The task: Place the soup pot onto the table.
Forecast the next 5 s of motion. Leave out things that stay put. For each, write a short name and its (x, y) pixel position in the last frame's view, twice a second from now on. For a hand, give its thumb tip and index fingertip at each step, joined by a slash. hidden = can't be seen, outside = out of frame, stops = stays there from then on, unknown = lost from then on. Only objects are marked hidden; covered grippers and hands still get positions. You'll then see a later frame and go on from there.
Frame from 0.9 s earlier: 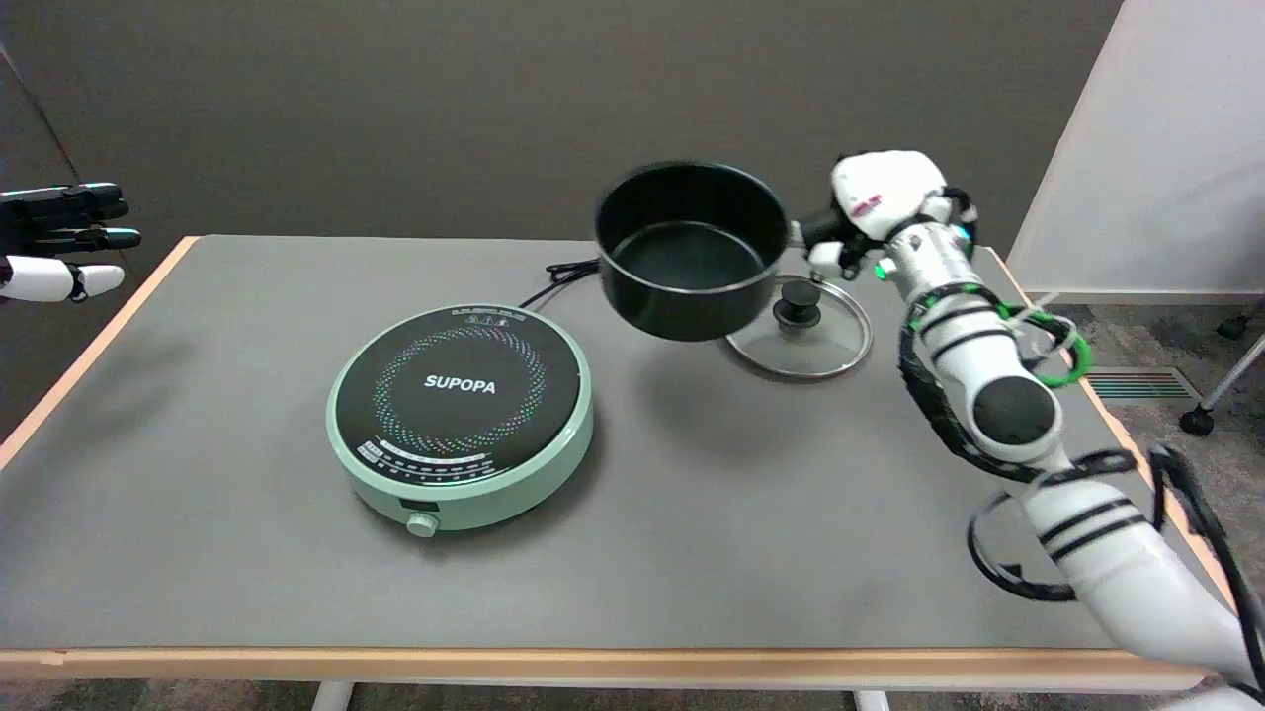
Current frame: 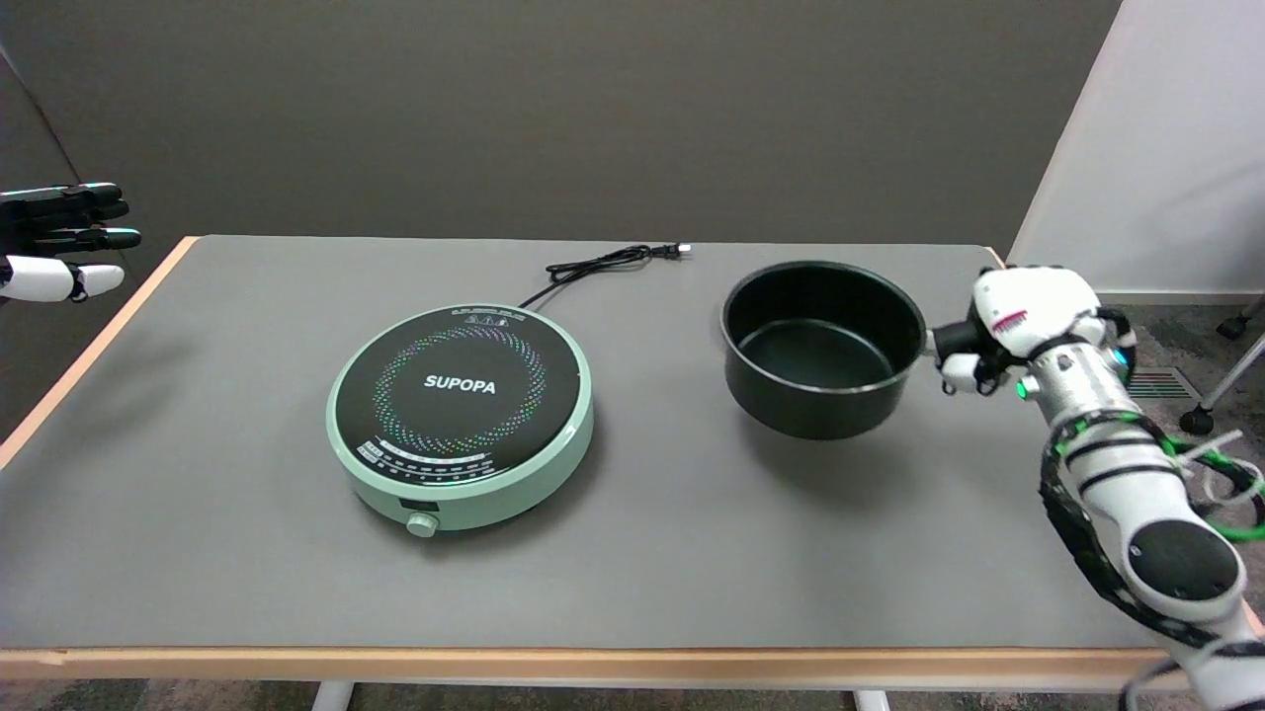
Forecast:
black soup pot with handle: (838, 350) (858, 390) (846, 419) (821, 435) (820, 440) (826, 438) (816, 436) (806, 434) stops
right robot hand: (949, 365)/(971, 355) (970, 411)/(990, 399) (958, 442)/(979, 430) (933, 459)/(956, 448) (929, 464)/(952, 454) (933, 464)/(956, 453) (923, 462)/(951, 446) (907, 495)/(940, 354) (897, 498)/(940, 272) (880, 446)/(929, 208) (898, 325)/(941, 143)

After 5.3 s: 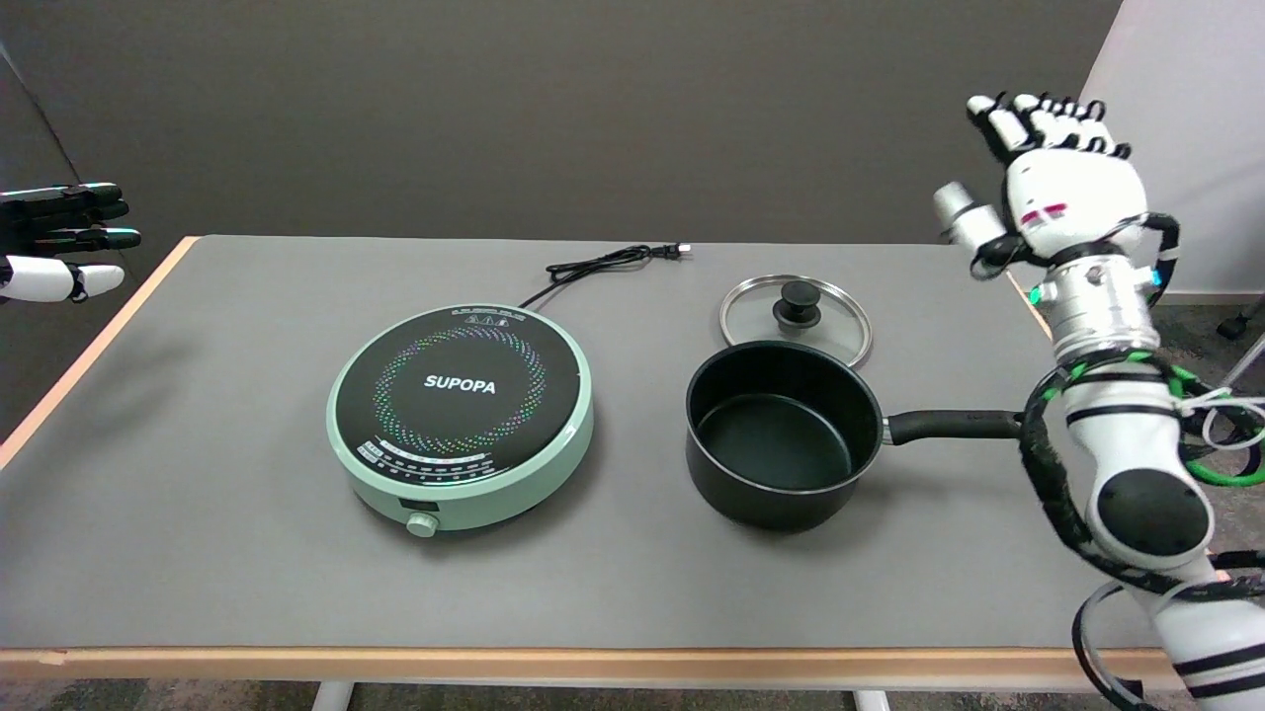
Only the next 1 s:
right robot hand: (943, 194)/(974, 103) (954, 156)/(974, 81) (964, 118)/(973, 60)

